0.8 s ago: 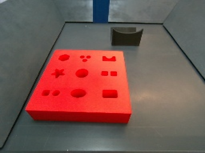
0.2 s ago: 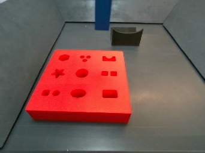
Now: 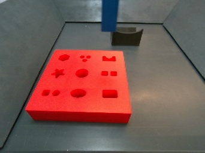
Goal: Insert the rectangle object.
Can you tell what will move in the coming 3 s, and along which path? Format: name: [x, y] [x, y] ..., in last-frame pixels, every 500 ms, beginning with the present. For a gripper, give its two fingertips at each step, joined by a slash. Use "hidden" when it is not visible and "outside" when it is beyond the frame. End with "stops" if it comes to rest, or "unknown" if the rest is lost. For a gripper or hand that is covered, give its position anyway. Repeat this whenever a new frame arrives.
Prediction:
blue rectangular peg: [111, 0] [118, 10] [120, 23] [119, 39] [117, 51] [114, 59] [111, 64]
gripper: outside outside [130, 15]/[111, 16] [128, 37]/[108, 38] [127, 50]/[106, 52] [122, 59]/[101, 59] [121, 64]/[101, 65]

